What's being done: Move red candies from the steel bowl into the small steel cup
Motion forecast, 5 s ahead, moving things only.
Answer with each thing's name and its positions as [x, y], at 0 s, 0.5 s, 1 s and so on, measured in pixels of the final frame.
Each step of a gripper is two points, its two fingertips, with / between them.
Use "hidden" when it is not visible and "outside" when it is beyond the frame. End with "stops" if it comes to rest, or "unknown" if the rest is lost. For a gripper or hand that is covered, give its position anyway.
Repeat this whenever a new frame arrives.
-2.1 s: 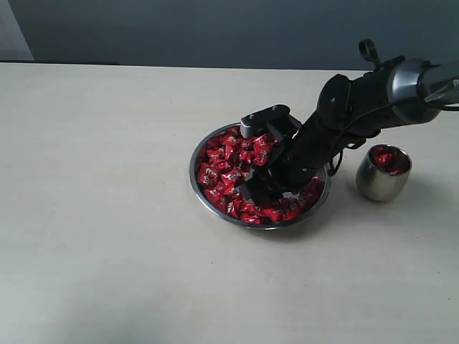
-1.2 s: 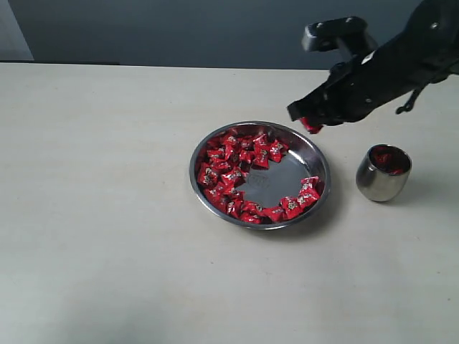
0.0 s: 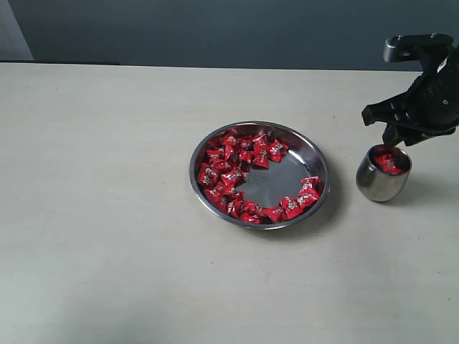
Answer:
red wrapped candy: [261, 158] [261, 158] [261, 158] [261, 158] [260, 160] [259, 160] [282, 137] [376, 126] [382, 150] [380, 156] [380, 156]
robot's right gripper: [380, 140]/[402, 139] [322, 133]/[344, 132] [268, 132]/[288, 128] [247, 142]/[265, 138] [246, 160]/[264, 156] [255, 161]/[257, 160] [268, 128]/[269, 128] [379, 130]/[381, 129] [381, 150]/[383, 150] [374, 157]/[390, 155] [377, 128]/[395, 127]

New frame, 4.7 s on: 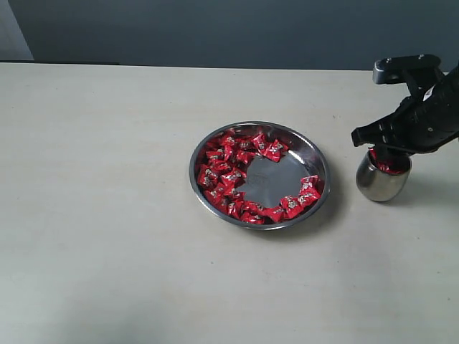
red wrapped candy: [233, 178] [233, 178] [233, 178] [232, 179] [233, 176] [235, 166] [238, 157] [314, 138] [378, 134] [392, 146] [392, 153]
robot's right gripper: [374, 153]/[390, 152] [343, 126]/[359, 125] [278, 127]/[297, 123] [237, 178]/[256, 173] [226, 177]/[245, 171] [222, 179]/[232, 176] [231, 161]/[231, 161] [313, 98]/[313, 98] [380, 139]/[381, 139] [394, 132]/[395, 131] [387, 150]/[388, 150]

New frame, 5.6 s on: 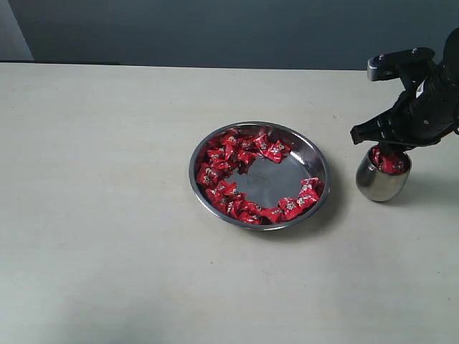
red wrapped candy: [246, 158] [246, 158] [246, 158] [246, 159] [243, 159] [241, 154] [282, 124] hidden hidden hidden hidden
robot's right gripper: [379, 149]/[396, 146] [316, 126]/[332, 124] [258, 141]/[278, 136] [234, 149]/[252, 144] [232, 162]/[250, 156] [241, 164]/[242, 164] [290, 119]/[291, 118] [381, 134]/[382, 134] [404, 141]/[406, 140] [385, 166]/[386, 166] [384, 165]/[386, 165]

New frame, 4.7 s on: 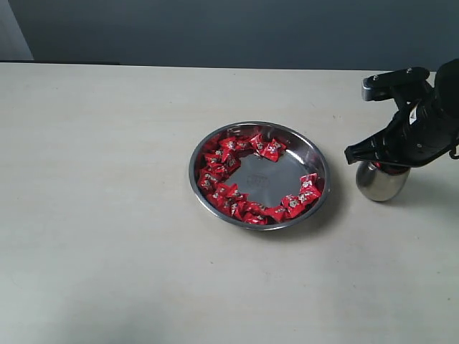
red wrapped candy: [236, 194] [236, 194] [236, 194] [236, 194] [236, 194] [236, 194] [235, 195] [235, 196] [245, 191] [292, 162] [339, 133]
robot's right gripper: [384, 165]/[385, 165] [379, 167]/[392, 165] [381, 152]/[398, 149] [371, 127]/[387, 126] [300, 130]/[312, 129] [228, 163]/[248, 155] [222, 194]/[240, 185] [222, 197]/[239, 189] [229, 193]/[233, 191] [234, 170]/[234, 170] [325, 119]/[325, 119]

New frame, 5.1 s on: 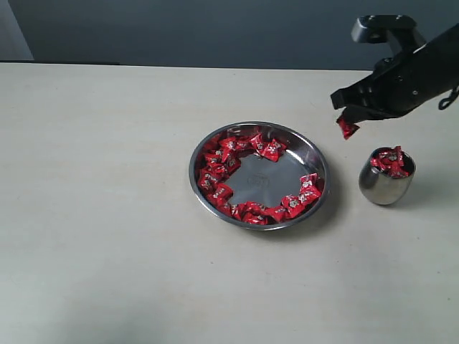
red wrapped candy: [348, 127] [383, 143] [396, 155] [396, 164] stops
red wrapped candy: [231, 164] [231, 164] [231, 164] [231, 164] [231, 164] [231, 164] [231, 164] [231, 164] [231, 165] [231, 165] [247, 154]
robot's right gripper: [343, 115]/[343, 115] [383, 134]/[384, 134] [395, 140]/[403, 140] [386, 126]/[405, 125] [322, 91]/[322, 91] [270, 109]/[270, 109] [234, 188]/[253, 181] [220, 163]/[239, 156] [218, 155]/[236, 147] [227, 161]/[235, 157] [229, 148]/[237, 144]

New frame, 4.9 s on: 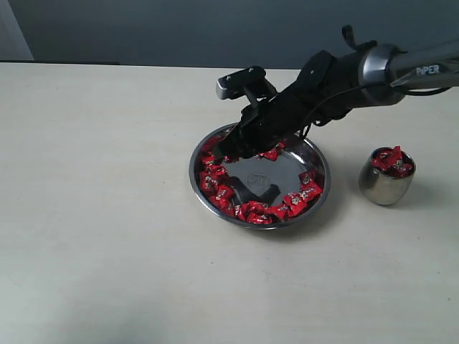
red wrapped candy: [230, 156] [312, 145] [382, 139] [391, 152] [387, 158] stops
robot's right gripper: [224, 154]/[232, 151] [293, 118]/[303, 115] [372, 141]/[384, 139] [391, 149]/[403, 147] [384, 157]/[396, 155] [385, 146]/[404, 143] [329, 84]/[329, 84] [321, 78]/[321, 78] [382, 81]/[383, 81] outside outside

